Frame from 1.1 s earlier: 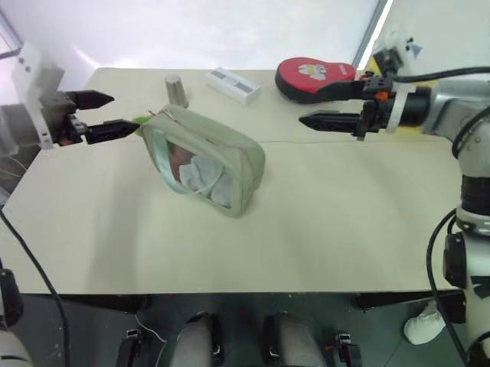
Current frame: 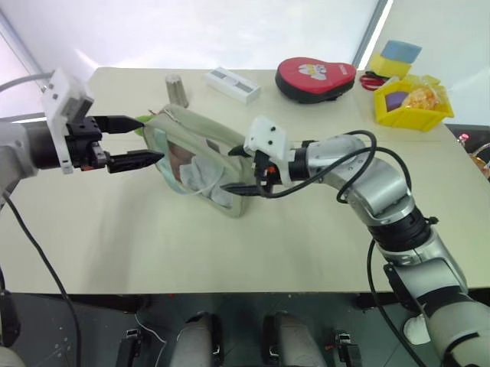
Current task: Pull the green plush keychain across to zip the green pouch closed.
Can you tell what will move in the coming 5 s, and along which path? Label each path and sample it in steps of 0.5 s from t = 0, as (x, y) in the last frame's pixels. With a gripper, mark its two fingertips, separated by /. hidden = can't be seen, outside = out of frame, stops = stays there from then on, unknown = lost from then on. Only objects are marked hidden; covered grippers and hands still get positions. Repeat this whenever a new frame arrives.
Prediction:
green zip pouch: (204, 159) (214, 161) (227, 158) (226, 158) (224, 157) (222, 156) (222, 157) (230, 160) stops
green plush keychain: (143, 125) (145, 143) (159, 151) (158, 151) (155, 150) (152, 143) (153, 145) (160, 153) (162, 140) (185, 110) (210, 126)
left gripper: (145, 125)/(165, 155) (141, 123)/(163, 154) (137, 126)/(160, 154) (132, 144)/(156, 165) (149, 153)/(167, 167) (156, 154)/(157, 158) (151, 154)/(155, 160) (146, 155)/(157, 168) (158, 150)/(160, 153) (174, 114)/(178, 123) (178, 122)/(193, 150)
right gripper: (227, 154)/(220, 187) (258, 150)/(254, 163) (273, 138)/(272, 162) (279, 141)/(276, 160) (278, 144)/(274, 153) (276, 144)/(272, 153) (278, 144)/(274, 153) (285, 144)/(280, 152) (283, 144)/(278, 152) stops

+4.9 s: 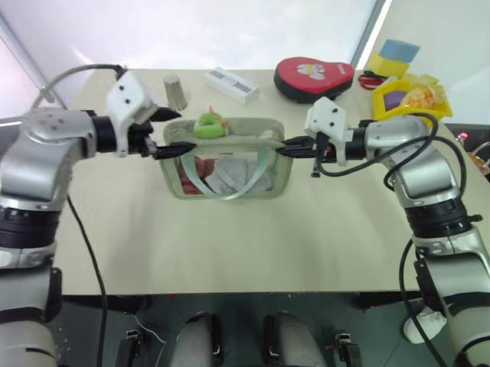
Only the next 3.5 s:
green plush keychain: (210, 126) (211, 125) (210, 124) (246, 113) (283, 102) (322, 108) (309, 143) (299, 163)
left gripper: (181, 115)/(197, 145) (165, 148)/(180, 167) (173, 154)/(175, 156) (173, 155)/(175, 157) (173, 155)/(175, 158) (177, 156)/(178, 158) (172, 152)/(180, 163) (152, 140)/(172, 164)
right gripper: (280, 143)/(276, 151) (281, 143)/(276, 151) (279, 133)/(274, 158) (292, 118)/(288, 135) (305, 102)/(301, 113) (325, 104)/(322, 109) (321, 123)/(311, 137) (329, 124)/(311, 151)

